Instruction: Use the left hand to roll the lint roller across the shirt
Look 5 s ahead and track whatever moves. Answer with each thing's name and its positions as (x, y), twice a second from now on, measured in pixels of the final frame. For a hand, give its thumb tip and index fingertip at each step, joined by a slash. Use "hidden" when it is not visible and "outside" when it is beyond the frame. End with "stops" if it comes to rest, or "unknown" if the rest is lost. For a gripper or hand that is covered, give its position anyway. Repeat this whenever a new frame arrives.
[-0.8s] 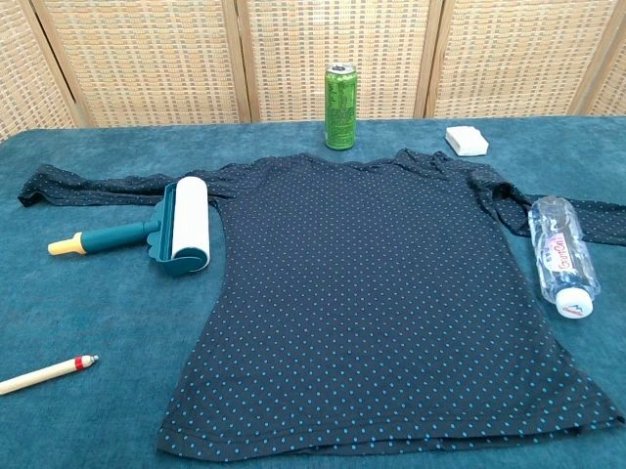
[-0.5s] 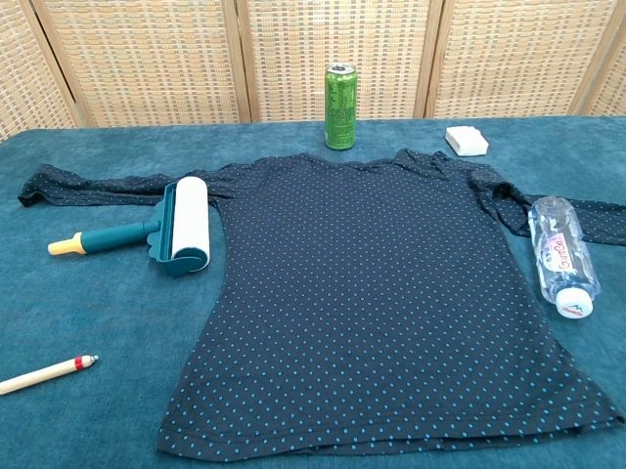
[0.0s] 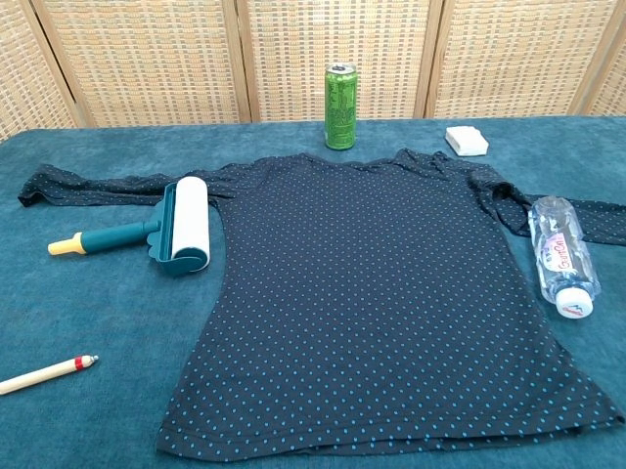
teal lint roller: (155, 231) (155, 231) (155, 231) (155, 231) (155, 231) (155, 231) (155, 231) (155, 231) (160, 204) (175, 191) (197, 199)
left robot hand: outside outside outside (20, 222)/(29, 181) (63, 236)/(70, 208) (92, 244)/(97, 225) (99, 247)/(104, 227) (102, 252)/(108, 229) (103, 222)/(109, 200) (112, 197)/(123, 177) (134, 196)/(147, 178)

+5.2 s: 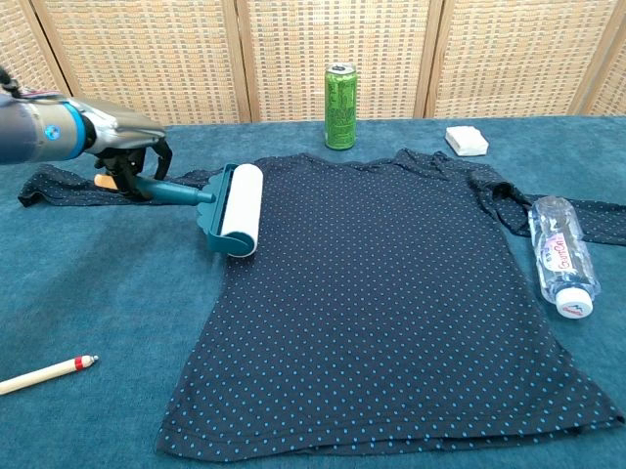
teal lint roller: (206, 203) (246, 211) (302, 214) (320, 217) (245, 214) (194, 211) (248, 215) (305, 219) (281, 221) (210, 220) (164, 224)
left robot hand: (146, 197)/(158, 181) (186, 208)/(197, 191) (245, 213)/(252, 195) (262, 221)/(269, 199) (187, 212)/(198, 192) (136, 209)/(146, 191) (192, 218)/(200, 198) (246, 222)/(254, 201) (223, 225)/(231, 205) (152, 219)/(162, 199) (106, 217)/(126, 181)

